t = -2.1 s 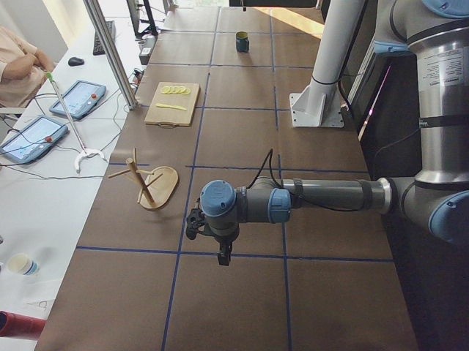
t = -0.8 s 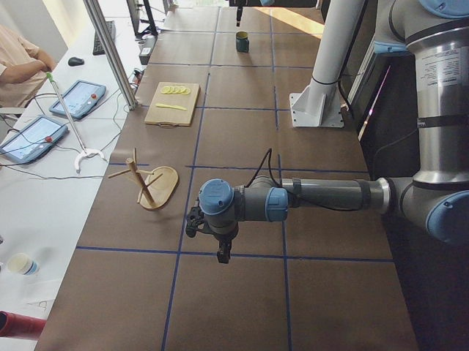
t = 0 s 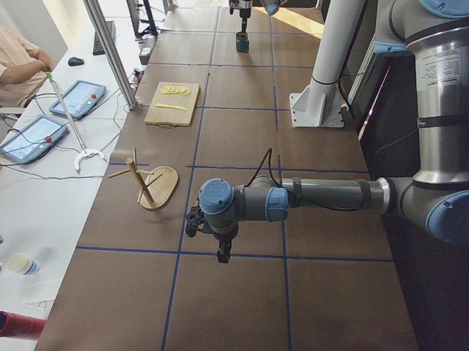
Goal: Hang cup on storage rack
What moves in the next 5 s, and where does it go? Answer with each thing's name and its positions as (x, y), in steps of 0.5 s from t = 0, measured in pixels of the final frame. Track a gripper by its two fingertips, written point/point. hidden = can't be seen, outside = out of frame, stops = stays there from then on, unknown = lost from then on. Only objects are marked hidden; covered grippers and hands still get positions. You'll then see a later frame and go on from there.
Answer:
dark teal cup: (243, 42) (243, 42) (239, 44) (234, 47) (233, 70) (233, 90) (234, 96) (235, 103) stops
robot's left gripper: (227, 257)/(232, 231) (227, 258)/(232, 232) (228, 258)/(232, 232) (227, 258)/(232, 231) (227, 257)/(232, 231) (227, 258)/(232, 232) (227, 258)/(232, 232) (227, 258)/(232, 232) (227, 255)/(232, 229) (216, 245)/(222, 220) (206, 235)/(215, 210)
robot's right gripper: (245, 38)/(246, 32) (246, 42)/(247, 38) (245, 41)/(245, 41) (237, 43)/(238, 43) (235, 68)/(236, 67) (239, 88)/(239, 87) (240, 95)/(240, 95) (235, 98)/(242, 93) (227, 80)/(236, 73) (215, 56)/(221, 49) (219, 29)/(219, 22)

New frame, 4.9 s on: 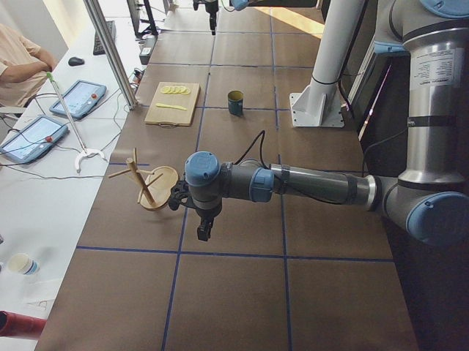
dark teal cup: (235, 103) (235, 103) (235, 103) (235, 103) (235, 103) (235, 103) (235, 103) (235, 103) (232, 98) (229, 94) (220, 90)
robot's left gripper: (208, 237)/(216, 212) (199, 218)/(210, 195) (195, 178)/(213, 163) (206, 139)/(223, 129) (217, 118)/(233, 111) (228, 112)/(244, 107) (234, 113)/(249, 108) (236, 112)/(249, 107) (240, 110)/(244, 108) (240, 105)/(243, 103) (228, 95)/(230, 91)
robot's right gripper: (215, 36)/(217, 28) (233, 12)/(231, 6) (246, 4)/outside stops

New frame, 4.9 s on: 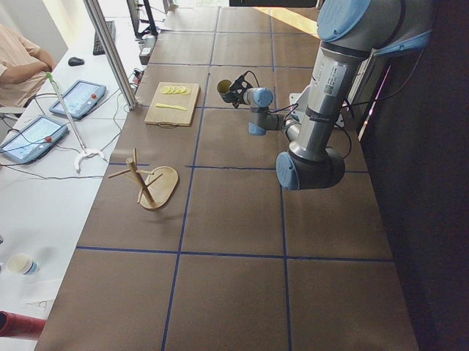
dark teal cup: (226, 91) (200, 90) (174, 90) (157, 106) (140, 123) (133, 135) (135, 144) (137, 152) (136, 155) stops
robot's left gripper: (233, 97)/(235, 94) (210, 89)/(210, 85) (181, 84)/(179, 80) (154, 95)/(151, 92) (140, 111)/(137, 109) (140, 126)/(137, 125) (143, 135)/(139, 134) (146, 145)/(142, 144) (151, 148)/(140, 146) (161, 150)/(144, 147) (182, 149)/(171, 138)

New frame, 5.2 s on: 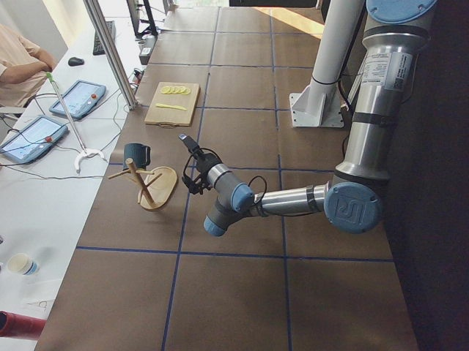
robot's left gripper: (192, 151)/(183, 136) (202, 174)/(206, 153) (184, 199)/(198, 180) (166, 236)/(184, 218) (174, 275)/(190, 254) (201, 277)/(209, 251) (223, 266)/(225, 239) (225, 263)/(227, 236) (224, 260)/(226, 233) stops

